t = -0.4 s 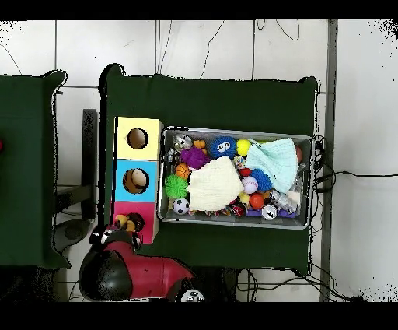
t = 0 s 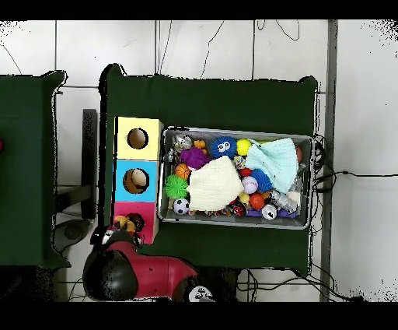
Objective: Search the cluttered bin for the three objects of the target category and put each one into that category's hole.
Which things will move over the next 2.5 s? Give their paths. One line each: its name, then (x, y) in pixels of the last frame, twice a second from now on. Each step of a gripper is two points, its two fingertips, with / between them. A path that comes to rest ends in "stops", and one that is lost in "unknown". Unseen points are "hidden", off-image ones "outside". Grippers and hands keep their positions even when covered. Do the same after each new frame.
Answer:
small yellow-brown plush toy: (126, 223) (121, 220) (119, 219) (125, 219) (124, 220) (120, 221)
gripper: (124, 224)/(124, 224) (119, 219)/(119, 219) (117, 218)/(117, 218) (126, 218)/(126, 218) (120, 222)/(120, 222) (118, 222)/(119, 222)

